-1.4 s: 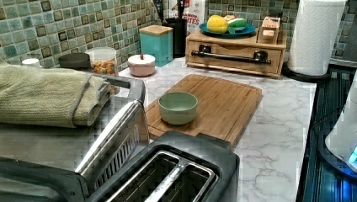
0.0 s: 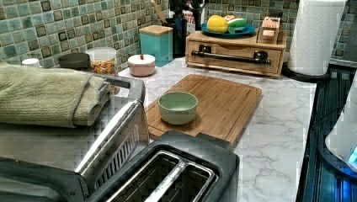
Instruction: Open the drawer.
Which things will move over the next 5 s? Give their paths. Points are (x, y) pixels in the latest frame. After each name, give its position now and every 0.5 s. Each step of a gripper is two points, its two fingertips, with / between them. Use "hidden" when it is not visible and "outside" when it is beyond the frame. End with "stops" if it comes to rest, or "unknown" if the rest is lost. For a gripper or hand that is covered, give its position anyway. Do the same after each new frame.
wooden drawer with black handle: (238, 50) (238, 50) (238, 50) (238, 50) (238, 50) (238, 50) (238, 50) (238, 50) (238, 50) (237, 51) (231, 60)
robot gripper: (181, 39)/(197, 31) (199, 46)/(210, 36) (209, 46)/(218, 35) (209, 42)/(218, 32) (214, 48)/(221, 36) (214, 52)/(222, 40) (216, 59)/(225, 47) (216, 68)/(226, 55) (215, 71)/(225, 58) (212, 75)/(224, 61) (203, 88)/(215, 73)

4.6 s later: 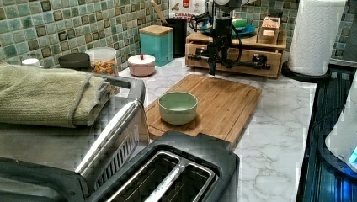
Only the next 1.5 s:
wooden drawer with black handle: (237, 52) (231, 60) (229, 62) (228, 64)
robot gripper: (212, 75)/(223, 61) (203, 88)/(215, 73) (201, 89)/(214, 74) (198, 90)/(213, 75)

